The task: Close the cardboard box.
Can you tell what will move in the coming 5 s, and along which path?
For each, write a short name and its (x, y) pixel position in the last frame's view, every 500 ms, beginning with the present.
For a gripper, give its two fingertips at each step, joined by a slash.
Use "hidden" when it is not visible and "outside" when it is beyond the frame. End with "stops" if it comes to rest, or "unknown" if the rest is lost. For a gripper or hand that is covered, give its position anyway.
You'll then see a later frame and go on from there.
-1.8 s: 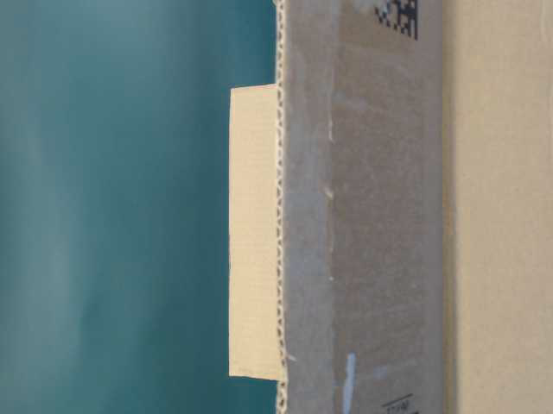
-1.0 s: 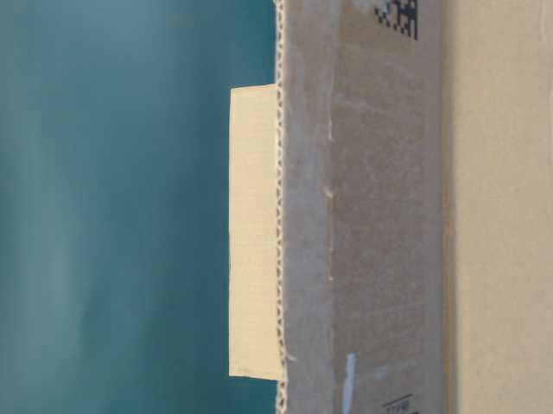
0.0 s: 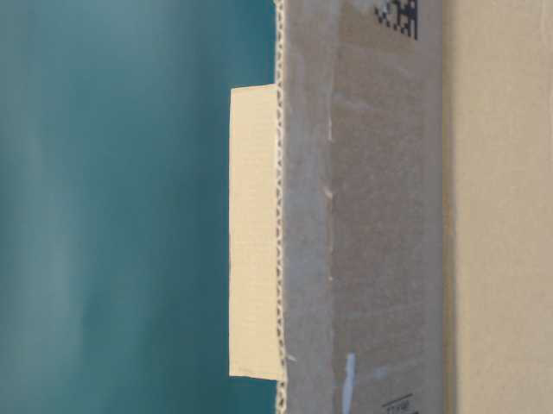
cardboard box: (403, 209) (403, 209) (399, 206) (403, 209) (403, 209) (406, 208) (410, 208) (413, 207) (413, 207) (415, 207) (424, 207)
left gripper: outside outside (345, 391)/(342, 387) (333, 338)/(328, 334) (327, 291)/(322, 289) (332, 245)/(328, 243) (338, 199)/(335, 197) (343, 161)/(340, 160) stops
right gripper: outside outside (316, 45)/(312, 49) (322, 112)/(317, 116) (336, 118)/(332, 121) (337, 118)/(332, 121) (337, 118)/(333, 121) (334, 117)/(330, 120) (308, 121)/(302, 124) outside outside

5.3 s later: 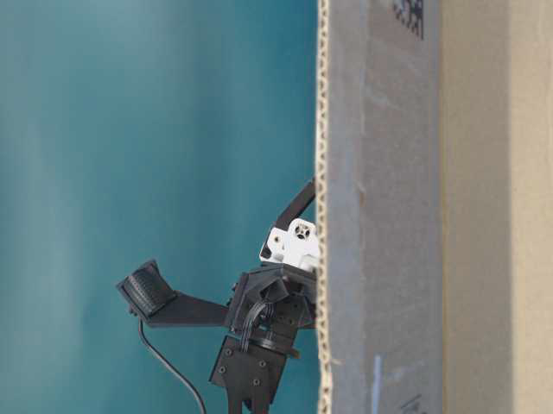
cardboard box: (435, 207) (425, 207) (416, 207) (440, 211) (427, 211) (427, 211) (427, 211) (423, 211) (408, 212) (417, 212) (441, 210)
left gripper: (343, 165)/(340, 162) (343, 165)/(340, 162) (343, 165)/(340, 162) (342, 166)/(339, 163) (317, 177)/(314, 175) (219, 211)/(221, 214) (290, 233)/(287, 238) (283, 233)/(281, 237) (254, 242)/(253, 247) (285, 265)/(284, 270) (332, 281)/(330, 283)
right gripper: outside outside (305, 40)/(296, 43) (389, 58)/(382, 62) (391, 64)/(383, 68) (391, 66)/(383, 69) (391, 66)/(383, 69) (390, 66)/(382, 69) (388, 67)/(380, 71) (386, 69)/(378, 73) (381, 73)/(373, 77)

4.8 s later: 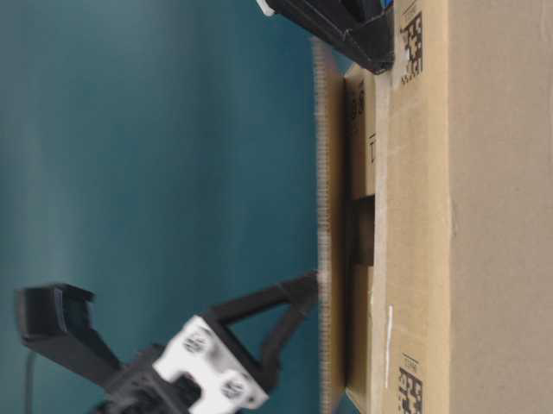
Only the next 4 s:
cardboard box: (438, 210) (445, 209) stops
left gripper: (324, 277)/(321, 280) (347, 288)/(344, 287) (359, 306)/(355, 302) (352, 335)/(347, 331) (353, 351)/(347, 347) (366, 347)/(359, 343) (374, 344)/(366, 340) stops
right gripper: (386, 70)/(378, 73) (371, 78)/(363, 82) (362, 84)/(354, 88) (364, 84)/(356, 88) (365, 83)/(358, 88) stops

